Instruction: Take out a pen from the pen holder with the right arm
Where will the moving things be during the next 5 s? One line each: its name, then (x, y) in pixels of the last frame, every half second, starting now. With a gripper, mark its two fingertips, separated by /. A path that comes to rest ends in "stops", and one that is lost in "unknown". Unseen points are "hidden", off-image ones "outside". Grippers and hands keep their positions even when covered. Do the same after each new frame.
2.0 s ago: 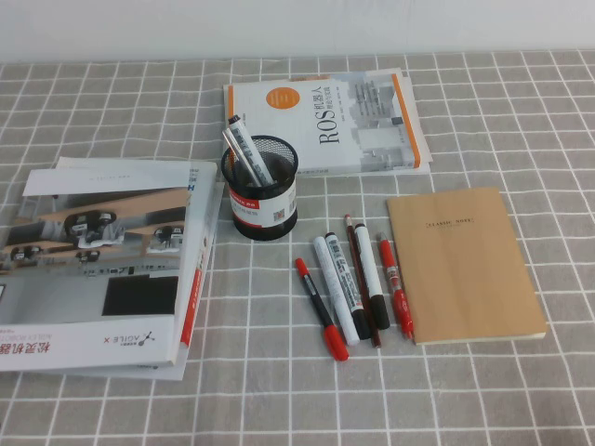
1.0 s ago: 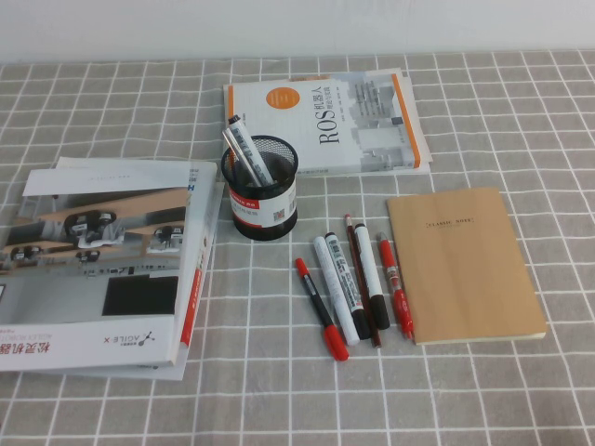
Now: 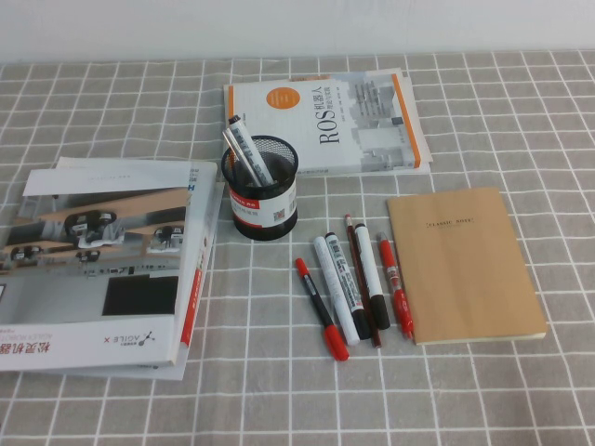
black robot gripper: outside outside outside (550, 295)/(548, 276) (368, 236)/(361, 219) (282, 184)/(278, 161) (236, 147)/(238, 117) (216, 148)/(222, 118) (205, 145)/(211, 115) (207, 160)/(214, 132) (212, 154)/(218, 126)

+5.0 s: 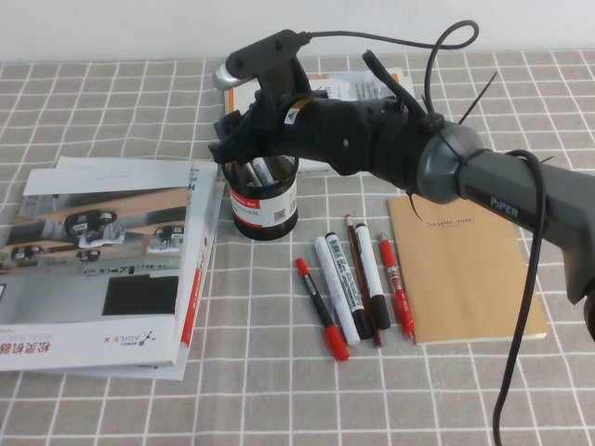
white marker with black cap: (258, 164) (258, 164) (258, 164) (257, 164) (255, 165) (255, 165) (259, 143) (273, 139) (304, 226) (318, 312) (308, 325)
black robot gripper: (212, 154)/(218, 126) (214, 159)/(222, 129) (213, 159)/(225, 129) (213, 157)/(226, 127) (214, 157)/(227, 128) (212, 153)/(227, 124) (211, 122)/(224, 89) (217, 96)/(234, 59) (239, 158)/(263, 145) (248, 245)/(274, 267) (236, 266)/(268, 283)

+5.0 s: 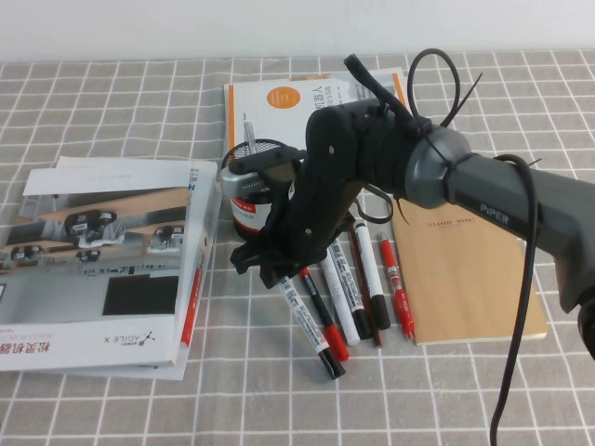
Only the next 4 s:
black robot gripper: (236, 266)/(268, 283) (240, 258)/(269, 276) (320, 286)/(330, 280) (450, 338)/(432, 292) outside outside outside outside outside

